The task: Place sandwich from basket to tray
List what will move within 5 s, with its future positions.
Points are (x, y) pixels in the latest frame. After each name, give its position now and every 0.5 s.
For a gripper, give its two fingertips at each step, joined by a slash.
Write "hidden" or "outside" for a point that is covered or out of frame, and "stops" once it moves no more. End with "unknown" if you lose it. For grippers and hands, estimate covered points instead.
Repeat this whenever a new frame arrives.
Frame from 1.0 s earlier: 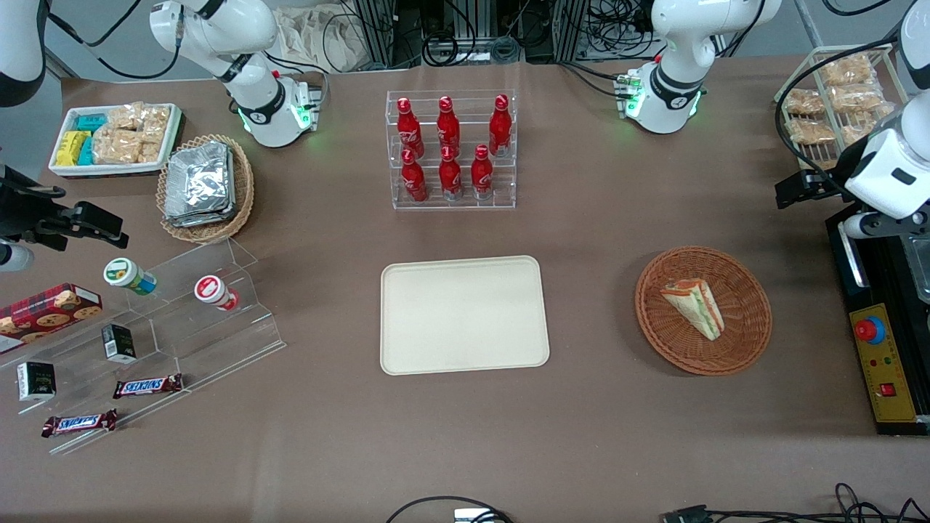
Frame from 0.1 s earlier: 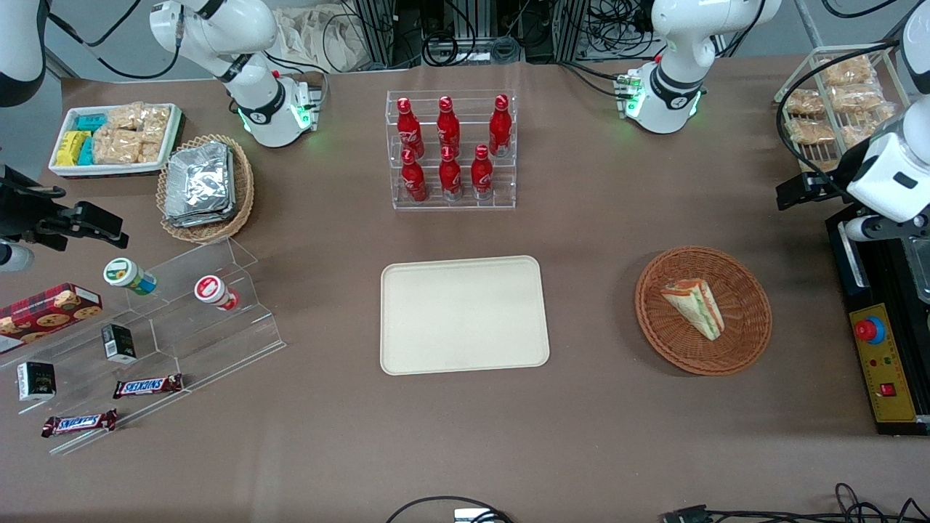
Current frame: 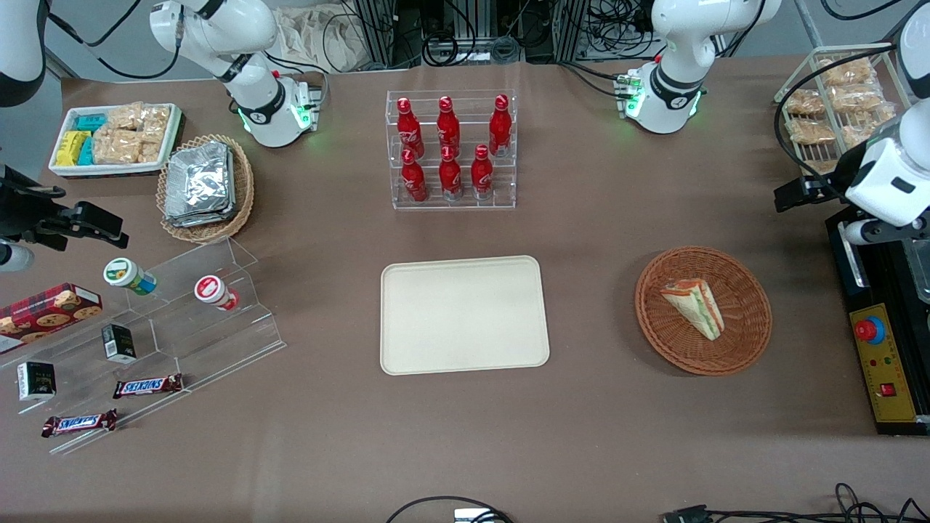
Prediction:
triangular sandwich: (696, 307) (696, 307) (696, 307) (696, 307) (696, 307) (696, 307) (696, 307) (695, 306) (655, 301) (577, 300) (529, 308)
gripper: (780, 207)/(838, 197) (736, 239)/(781, 217) (715, 274)/(753, 250) (702, 292)/(736, 268) (693, 297)/(725, 273) (688, 300)/(718, 276) (681, 309)/(708, 284) (684, 304)/(696, 293) (656, 293)/(668, 286) (564, 280)/(572, 278) (519, 295)/(527, 294)

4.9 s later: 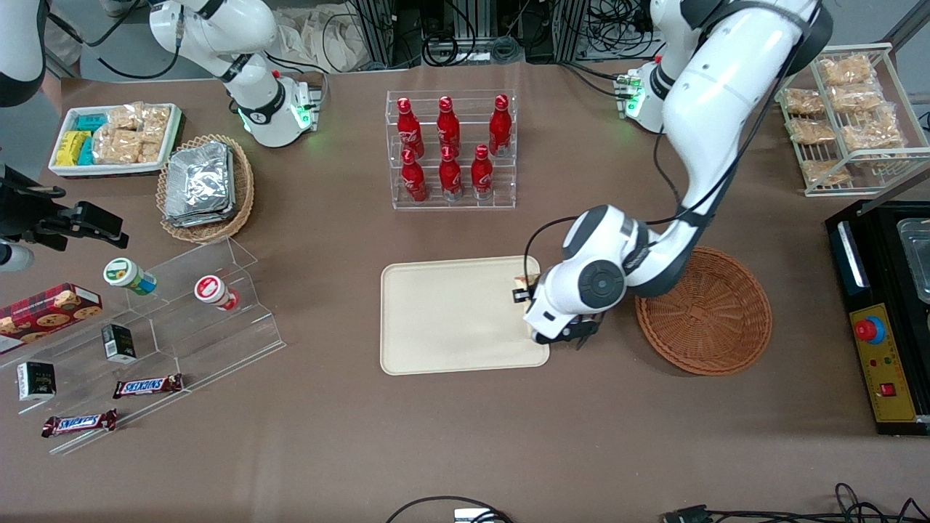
gripper: (528, 294)/(536, 292) (508, 299)/(520, 297) (513, 310)/(551, 303) (628, 292)/(674, 275) (740, 242)/(796, 229) (744, 222)/(804, 211) (743, 209)/(802, 199) (765, 199)/(822, 192) (757, 205)/(816, 202) stops

